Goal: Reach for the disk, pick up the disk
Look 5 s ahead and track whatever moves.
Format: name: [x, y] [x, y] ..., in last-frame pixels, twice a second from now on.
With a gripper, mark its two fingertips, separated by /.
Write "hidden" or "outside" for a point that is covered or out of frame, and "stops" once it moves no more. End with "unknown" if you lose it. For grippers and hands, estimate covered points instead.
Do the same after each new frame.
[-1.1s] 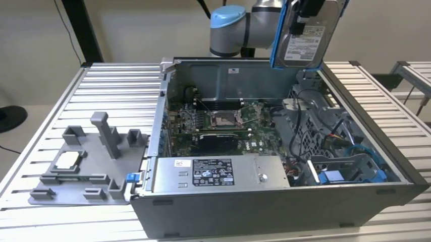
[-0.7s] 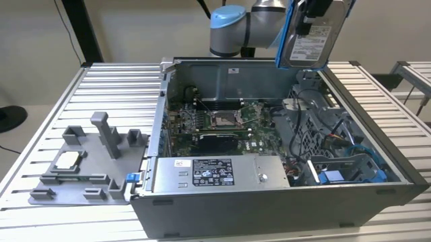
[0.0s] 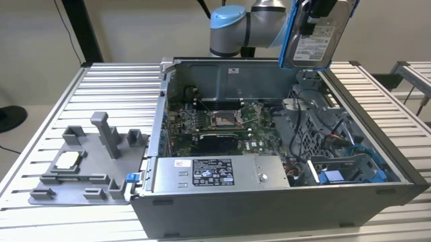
hard disk in blue caddy: [317, 28] [317, 28] [320, 30] [324, 33] [328, 37] [332, 41] [337, 45] [343, 49] [349, 54] [355, 60] [362, 68]
gripper: [309, 28]/[309, 28] [309, 28]/[309, 28] [312, 30]/[312, 30] [315, 34]/[315, 34] [319, 38]/[319, 38] [324, 42]/[324, 42] [328, 47]/[328, 47] [333, 52]/[333, 52] [338, 57]/[338, 57] [345, 64]/[345, 64] [352, 72]/[352, 72]

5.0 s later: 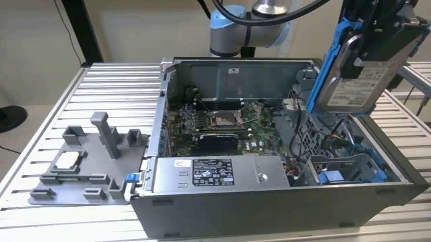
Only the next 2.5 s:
hard disk in blue caddy: [362, 68] [369, 77] [377, 86] [384, 96] [387, 101] [389, 105]
gripper: [352, 72]/[352, 72] [360, 81]/[360, 81] [369, 91]/[369, 91] [376, 101]/[376, 101] [377, 106]/[377, 106] [379, 110]/[379, 110]

